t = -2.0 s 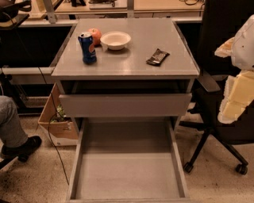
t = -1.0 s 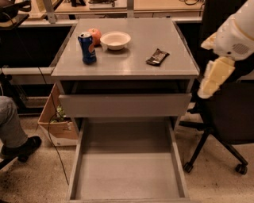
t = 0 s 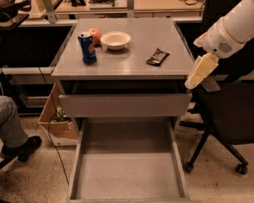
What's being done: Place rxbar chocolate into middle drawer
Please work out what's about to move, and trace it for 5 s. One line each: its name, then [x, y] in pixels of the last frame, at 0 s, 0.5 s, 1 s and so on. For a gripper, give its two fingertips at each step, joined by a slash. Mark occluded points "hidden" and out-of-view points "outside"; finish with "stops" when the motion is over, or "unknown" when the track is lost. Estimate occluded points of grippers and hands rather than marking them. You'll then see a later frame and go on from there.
black RXBAR chocolate bar: [158, 57] [158, 57] [158, 57] [158, 57] [158, 57] [158, 57] [158, 57] [154, 61] [151, 64] [149, 74] [151, 80]
robot gripper with yellow fingers: [188, 86]/[194, 43] [176, 77]/[189, 41] [165, 68]/[181, 40] [156, 65]/[175, 40] [151, 63]/[169, 42] [147, 63]/[164, 46] [144, 65]/[160, 49] [145, 64]/[150, 57] [144, 66]/[143, 63] [149, 67]/[147, 63] [152, 70]/[150, 66]

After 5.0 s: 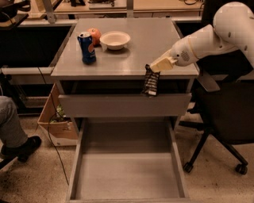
black RXBAR chocolate bar: [151, 80] [150, 87] [149, 96] [146, 111] [140, 129] [136, 138] [133, 142] [129, 151] [130, 157] [132, 163] [133, 167]
robot gripper with yellow fingers: [152, 70]/[150, 66] [153, 76]/[150, 72] [152, 85]/[149, 81] [149, 101]/[146, 97] [142, 120]/[140, 116] [138, 130]/[136, 126] [137, 134]/[135, 130] [133, 145]/[131, 141] [134, 151]/[132, 147] [136, 158]/[135, 154] [135, 163]/[137, 155]

